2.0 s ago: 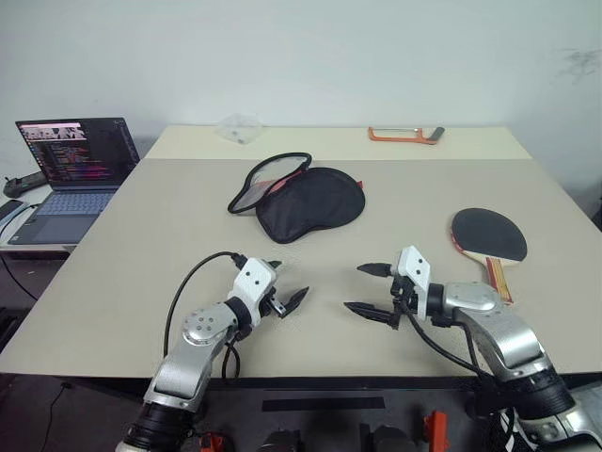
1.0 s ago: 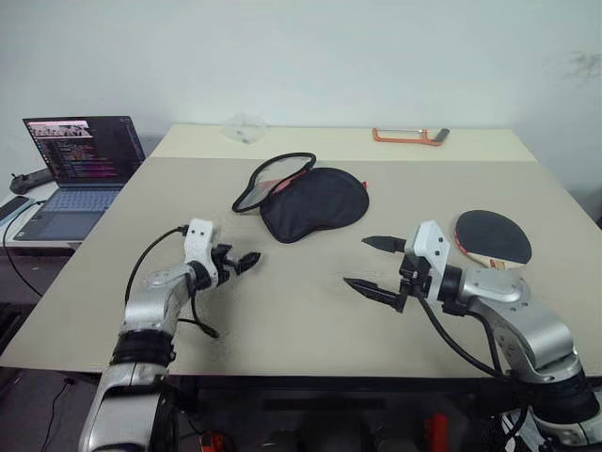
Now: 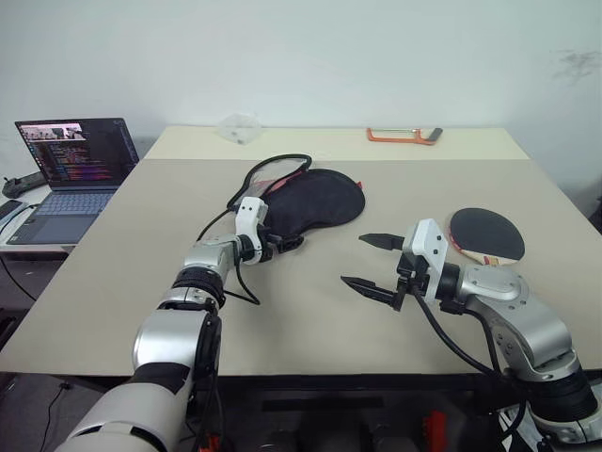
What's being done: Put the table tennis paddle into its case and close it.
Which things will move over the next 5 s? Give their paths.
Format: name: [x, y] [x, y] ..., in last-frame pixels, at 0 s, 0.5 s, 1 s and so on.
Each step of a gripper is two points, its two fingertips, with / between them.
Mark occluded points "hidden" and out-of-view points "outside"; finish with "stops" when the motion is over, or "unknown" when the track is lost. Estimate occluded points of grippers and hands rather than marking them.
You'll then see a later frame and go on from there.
table tennis paddle: [488, 243] [482, 240] [481, 240] [483, 241] [485, 242] [483, 241] [474, 239] [481, 240] [477, 238] stops
black and red paddle case: [297, 198] [292, 200] [288, 202] [294, 202] [350, 215] [359, 220] [348, 221] [352, 219] [349, 219] [348, 217] [356, 220]
left gripper: [278, 234]/[304, 238] [293, 227]/[310, 227] [281, 233]/[290, 234] [279, 232]/[287, 234] [331, 251]/[339, 254] [330, 267]/[341, 273] [284, 273]/[304, 293] [266, 249]/[283, 271] [280, 236]/[297, 260] [286, 228]/[304, 254] [288, 231]/[306, 256]
right gripper: [358, 237]/[340, 277] [360, 240]/[341, 280] [362, 242]/[343, 282] [365, 244]/[346, 283] [378, 246]/[361, 286] [391, 244]/[374, 280] [393, 249]/[372, 271] [371, 263]/[353, 270] [376, 269]/[350, 276] [363, 256]/[344, 263] [375, 257]/[369, 262]

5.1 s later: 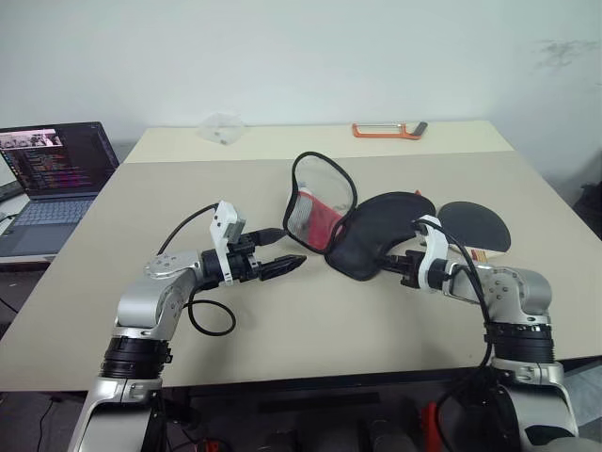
table tennis paddle: [474, 236] [475, 236] [474, 236] [474, 236] [474, 236] [474, 235] [480, 225] [462, 217] [426, 214] [389, 211] [392, 217]
blue plush zipper charm: [301, 208] [300, 211] [296, 212] stops
left gripper: [288, 232]/[307, 257] [292, 238]/[310, 265] [298, 239]/[315, 267] [310, 234]/[326, 266] [322, 229]/[337, 265] [321, 229]/[336, 266] [319, 229]/[334, 266] [315, 230]/[331, 265] [310, 229]/[327, 264] [306, 229]/[323, 263] [288, 230]/[303, 254]
right gripper: [379, 258]/[375, 263] [403, 257]/[400, 261] [425, 242]/[421, 247] [452, 238]/[440, 251] [480, 234]/[460, 255] [478, 244]/[463, 262] [482, 247]/[474, 253] [465, 243]/[459, 246] [428, 242]/[423, 244] [392, 240]/[387, 242] [399, 227]/[384, 241]

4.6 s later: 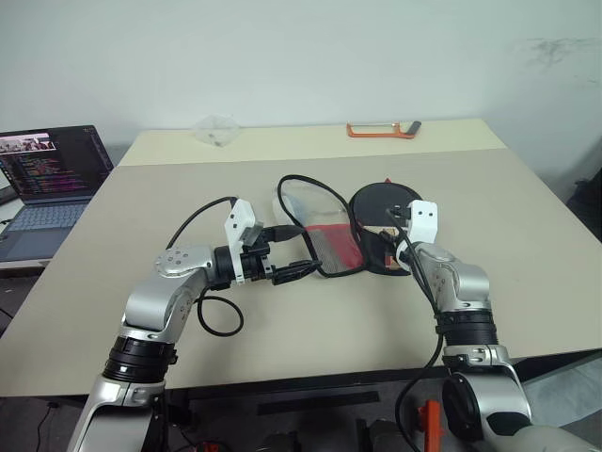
table tennis paddle: [388, 217] [393, 218] [397, 218] [398, 218] [398, 218] [398, 218] [391, 216] [385, 216] [367, 221] [344, 239] [338, 264]
black and red paddle case: [356, 228] [361, 228] [367, 228] [378, 225] [396, 225] [397, 226] [390, 225] [383, 225] [366, 229] [344, 248] [337, 276]
blue plush zipper charm: [290, 213] [294, 213] [299, 212] [299, 209] [298, 207] [298, 205] [292, 206] [287, 208] [281, 211] stops
left gripper: [306, 229]/[323, 263] [284, 230]/[298, 251] [279, 228]/[289, 238] [342, 212]/[345, 217] [378, 197]/[380, 200] [318, 215]/[319, 218] [311, 215]/[312, 218] [308, 221]/[309, 224] [301, 247]/[302, 250] [301, 277]/[302, 281] [304, 288]/[305, 292]
right gripper: [389, 236]/[380, 234] [401, 225]/[385, 242] [411, 221]/[390, 254] [423, 241]/[402, 273] [446, 231]/[421, 255] [439, 220]/[409, 228] [433, 236]/[406, 241] [409, 233]/[392, 238] [382, 241]/[375, 244] [359, 261]/[354, 265] [357, 290]/[352, 295]

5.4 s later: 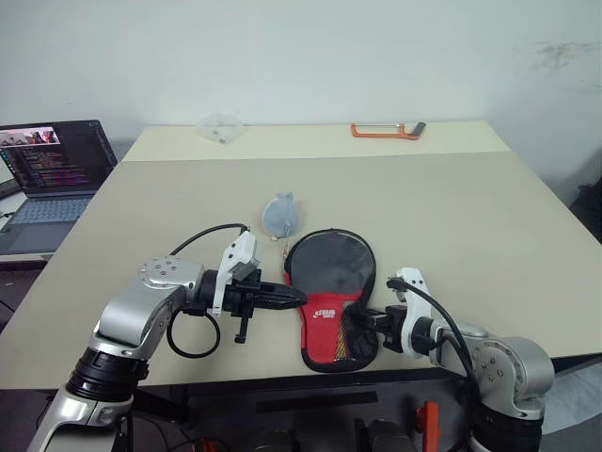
blue plush zipper charm: [280, 217] [281, 217] [282, 216] [285, 216] [283, 217] [283, 218] [287, 217] [305, 215] [324, 212] [361, 214] [398, 217]
left gripper: [307, 297]/[307, 301] [309, 298]/[309, 302] [294, 282]/[298, 289] [265, 240]/[278, 253] [255, 207]/[282, 222] [269, 214]/[287, 223] [281, 216]/[287, 219] [303, 213]/[308, 217] [325, 211]/[329, 215] [363, 215]/[367, 220] [401, 221]/[404, 227]
right gripper: [356, 313]/[350, 318] [364, 313]/[357, 318] [376, 291]/[347, 308] [339, 266]/[314, 283] [337, 268]/[313, 284] [335, 265]/[312, 280] [331, 266]/[310, 280] [326, 273]/[306, 289] [321, 279]/[302, 298] [320, 283]/[301, 302] [320, 284]/[301, 304]

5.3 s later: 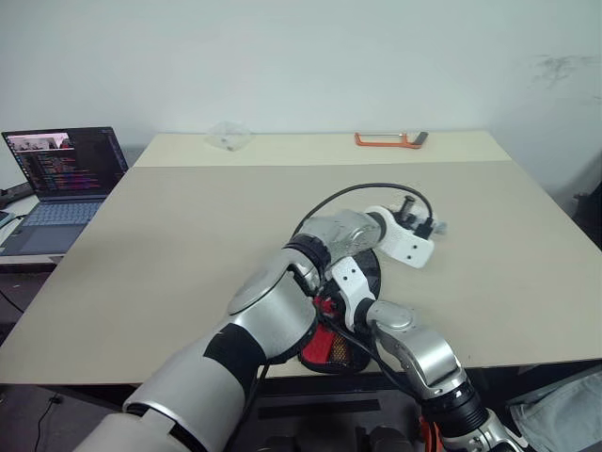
table tennis paddle: [338, 287] [335, 288] [334, 287] [335, 286] [335, 286] [335, 286] [336, 286] [337, 288] [341, 289] [347, 290] [354, 292]
black and red paddle case: [337, 301] [334, 302] [333, 302] [334, 301] [334, 301] [335, 301] [336, 301] [336, 303] [340, 304] [346, 305] [352, 308]
blue plush zipper charm: [420, 219] [435, 249] [429, 239] [433, 234] [434, 232] [434, 231] [434, 230] [443, 235] [451, 254] [436, 320] [422, 401]
left gripper: [423, 225]/[426, 231] [438, 237]/[437, 254] [392, 201]/[394, 221] [337, 184]/[352, 213] [333, 211]/[347, 235] [342, 248]/[352, 262] [350, 284]/[356, 288] [347, 269]/[353, 298] [350, 267]/[356, 302] [356, 269]/[362, 302] [363, 269]/[372, 303]
right gripper: [320, 285]/[301, 305] [320, 288]/[300, 308] [318, 287]/[297, 306] [340, 256]/[317, 282] [370, 242]/[351, 264] [399, 235]/[386, 249] [428, 227]/[421, 234] [439, 233]/[435, 239] [454, 250]/[450, 256] [443, 321]/[439, 330] [432, 401]/[427, 411]

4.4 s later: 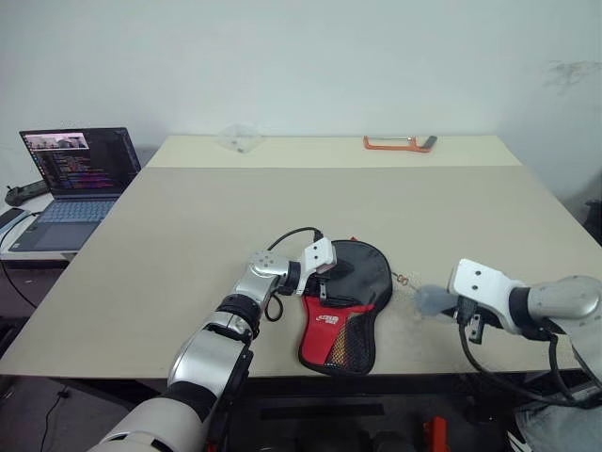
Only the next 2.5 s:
table tennis paddle: [346, 290] [353, 292] [360, 295] [357, 294] [354, 293] [349, 293]
black and red paddle case: [344, 305] [351, 307] [358, 310] [355, 309] [352, 308] [347, 308]
blue plush zipper charm: [439, 302] [423, 390] [415, 444] [398, 441] [382, 438] [370, 444]
left gripper: [355, 269]/[360, 302] [359, 269]/[368, 303] [377, 269]/[389, 300] [371, 269]/[382, 296] [364, 269]/[375, 292] [349, 261]/[359, 294]
right gripper: [445, 303]/[441, 312] [434, 391]/[429, 401] [423, 443]/[420, 450] [413, 405]/[410, 436] [403, 368]/[401, 420] [398, 302]/[391, 355]

